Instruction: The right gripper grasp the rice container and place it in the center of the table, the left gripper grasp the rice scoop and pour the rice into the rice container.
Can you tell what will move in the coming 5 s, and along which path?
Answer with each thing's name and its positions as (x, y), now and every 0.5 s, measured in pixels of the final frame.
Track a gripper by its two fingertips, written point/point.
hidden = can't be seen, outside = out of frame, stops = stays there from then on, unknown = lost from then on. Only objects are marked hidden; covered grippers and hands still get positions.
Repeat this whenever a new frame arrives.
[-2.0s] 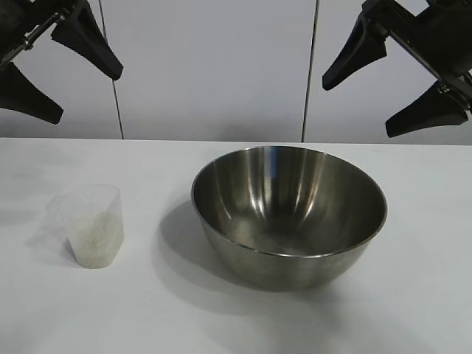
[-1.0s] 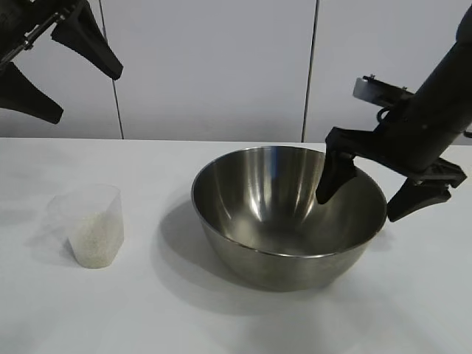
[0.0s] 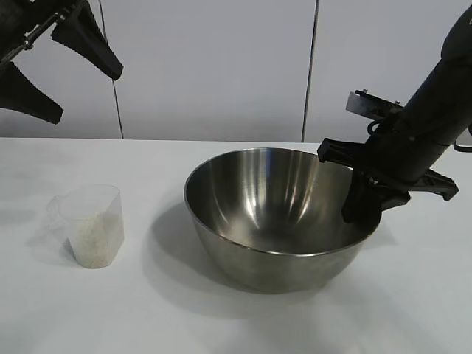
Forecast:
stainless steel bowl: (281, 219) (250, 181) (220, 210) (209, 224) stops
left black gripper: (119, 75)/(60, 119) (119, 75)/(60, 119) (119, 75)/(60, 119) (119, 75)/(60, 119) (119, 75)/(60, 119) (119, 75)/(60, 119) (119, 75)/(60, 119) (119, 75)/(60, 119) (119, 75)/(60, 119) (124, 63)/(67, 111) outside
right black gripper: (347, 219)/(368, 215) (317, 187)/(335, 186) (289, 206)/(307, 203) (277, 212)/(297, 209) (247, 161)/(311, 173) (365, 100)/(436, 108) outside outside outside outside outside

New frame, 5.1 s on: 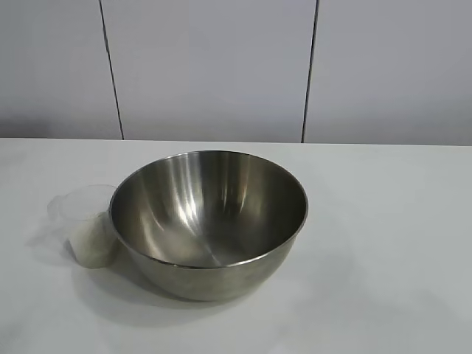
clear plastic measuring cup: (91, 225) (91, 225) (91, 225) (91, 225) (91, 225) (92, 225) (98, 222) (90, 217) (82, 203) (83, 134) (162, 102)
left black gripper: outside (17, 87)/(16, 102) (38, 155)/(34, 171) (49, 241)/(31, 280) (44, 253)/(27, 283) (68, 241)/(54, 268) (76, 218)/(69, 242) (71, 200)/(78, 227) (64, 183)/(78, 218) (65, 105)/(75, 152) (169, 59)/(129, 128)

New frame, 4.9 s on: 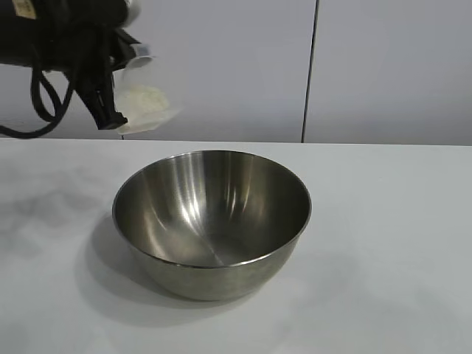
clear plastic measuring cup: (146, 97) (206, 118) (212, 126) (197, 185) (200, 181) (202, 177) (267, 119) hidden (50, 100) (56, 147) (62, 203)
left black gripper: (147, 55)/(123, 122) (231, 71)/(146, 144) (242, 78)/(154, 148) (240, 151)/(170, 198) (244, 148)/(173, 193) (247, 145)/(176, 187) (286, 75)/(223, 153) outside (21, 79)/(33, 109) (31, 129)/(39, 156) (43, 188)/(46, 212)

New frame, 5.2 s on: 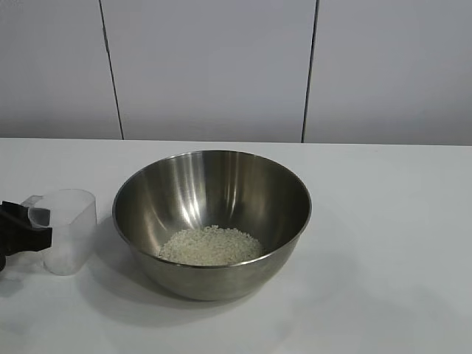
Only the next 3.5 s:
left black gripper: (49, 216)/(49, 238) (39, 253)/(24, 283) (21, 230)/(5, 254) outside outside outside outside outside

